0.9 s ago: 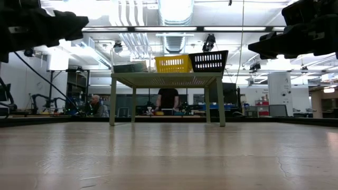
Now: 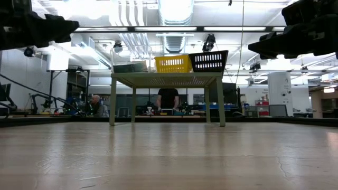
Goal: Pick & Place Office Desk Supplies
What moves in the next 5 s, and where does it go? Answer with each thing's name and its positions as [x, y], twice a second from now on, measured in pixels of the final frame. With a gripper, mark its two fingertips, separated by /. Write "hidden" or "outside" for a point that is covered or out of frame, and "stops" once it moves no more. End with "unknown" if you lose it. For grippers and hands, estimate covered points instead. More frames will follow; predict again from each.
robot's left gripper: [78, 24]/[73, 24] [73, 26]/[67, 26] [72, 34]/[66, 36] stops
robot's right gripper: [254, 46]/[248, 48] [254, 47]/[248, 49] [254, 47]/[248, 48] [254, 47]/[248, 48] [254, 47]/[248, 48] [254, 44]/[248, 44] [264, 35]/[257, 38] [274, 22]/[265, 27] [271, 31]/[263, 35] [278, 23]/[270, 28] [287, 32]/[277, 38]

